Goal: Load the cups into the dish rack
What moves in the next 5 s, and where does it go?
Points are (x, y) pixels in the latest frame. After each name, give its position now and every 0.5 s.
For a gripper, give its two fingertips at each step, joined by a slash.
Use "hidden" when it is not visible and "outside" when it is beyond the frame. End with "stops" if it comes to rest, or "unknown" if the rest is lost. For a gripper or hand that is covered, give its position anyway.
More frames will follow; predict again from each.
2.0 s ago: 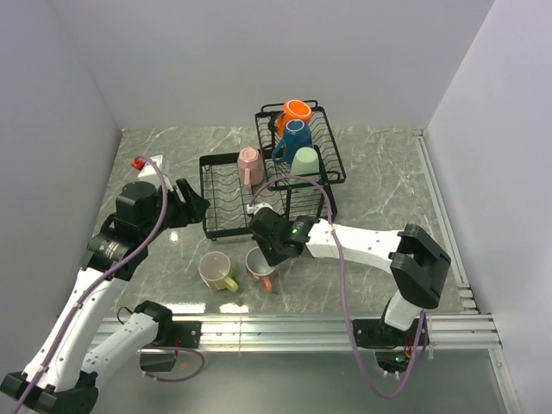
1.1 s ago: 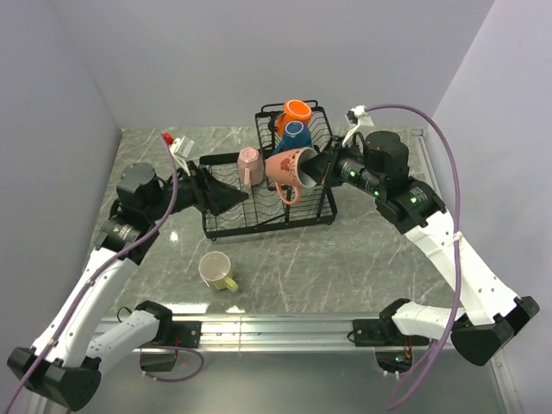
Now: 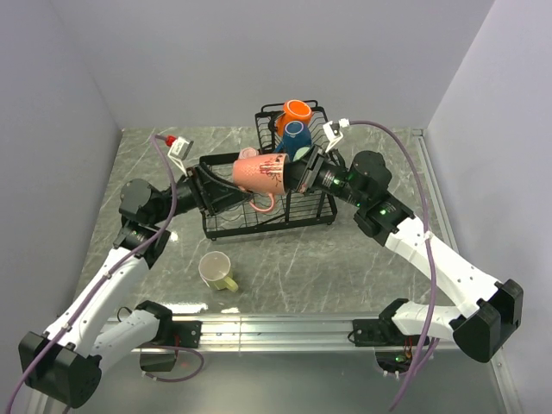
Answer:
salmon floral mug: (260, 175) (249, 171) (245, 167) (238, 150) (221, 139) (212, 164) (222, 176) (225, 179) stops
robot's left gripper: (251, 191)/(251, 194) (257, 194)/(254, 195) (255, 191)/(254, 192) (242, 173)/(243, 174) (229, 154)/(232, 154) (208, 180)/(212, 179) (216, 190)/(220, 190) (212, 185)/(228, 184) (205, 175)/(226, 173) (182, 169)/(206, 163) (168, 201)/(191, 193)
robot's right gripper: (267, 173)/(268, 174) (256, 169)/(257, 169) (250, 162)/(256, 161) (273, 181)/(293, 177) (308, 191)/(329, 188) (322, 209)/(343, 207) (327, 214)/(348, 213) (334, 216)/(355, 215) (328, 218)/(349, 216) (255, 236)/(275, 223) (221, 266)/(238, 251)

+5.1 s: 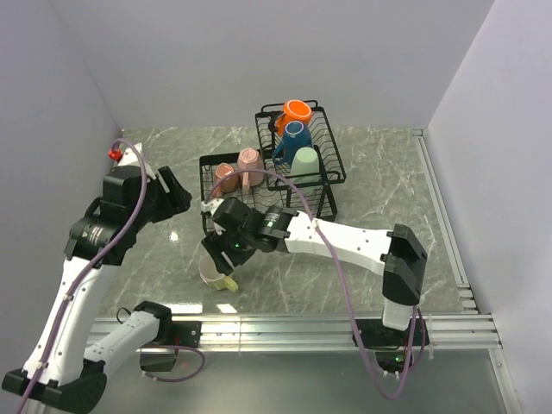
yellow mug: (216, 270) (216, 272) (223, 269) (244, 172) (281, 148) (277, 138) (274, 134) (266, 131) (261, 127) (246, 130) (232, 138)
robot's left gripper: (166, 203)/(189, 195) (163, 212)/(186, 204) (166, 211)/(189, 203) (172, 173)/(194, 168) (231, 164)/(235, 171) (257, 165)/(258, 173) (268, 153)/(270, 160) (283, 156)/(282, 160) (281, 156)/(281, 158) (262, 161)/(263, 162) (239, 161)/(242, 161)
robot's right gripper: (220, 269)/(237, 254) (221, 273)/(235, 262) (232, 265)/(233, 263) (257, 166)/(259, 166) (305, 142)/(306, 143) (286, 138)/(286, 139) (280, 136)/(280, 137) (270, 134)/(270, 136) (267, 130)/(267, 131) (266, 151)/(277, 154) (300, 179)/(313, 178)

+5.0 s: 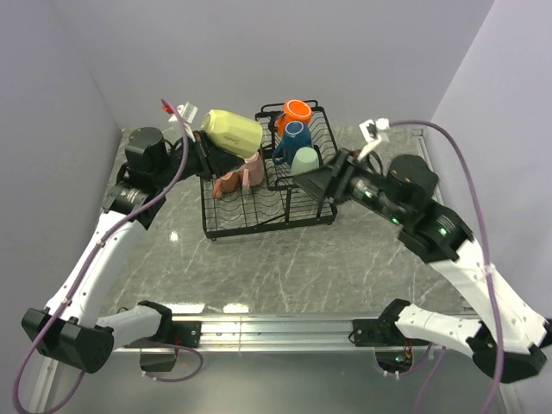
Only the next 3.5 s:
yellow mug: (232, 135) (239, 177) (258, 201) (260, 198) stops
robot's left gripper: (240, 159)/(243, 160) (231, 201)/(234, 201) (248, 218)/(252, 218) (252, 212)/(258, 213) (248, 203)/(263, 206) (226, 194)/(243, 196) (181, 192)/(205, 189) (162, 200)/(186, 196)
robot's right gripper: (295, 176)/(308, 176) (334, 199)/(349, 199) (337, 202)/(353, 203) (341, 204)/(357, 206) (337, 206)/(353, 208) (330, 212)/(346, 213) (327, 222)/(342, 221) (339, 225)/(355, 226)

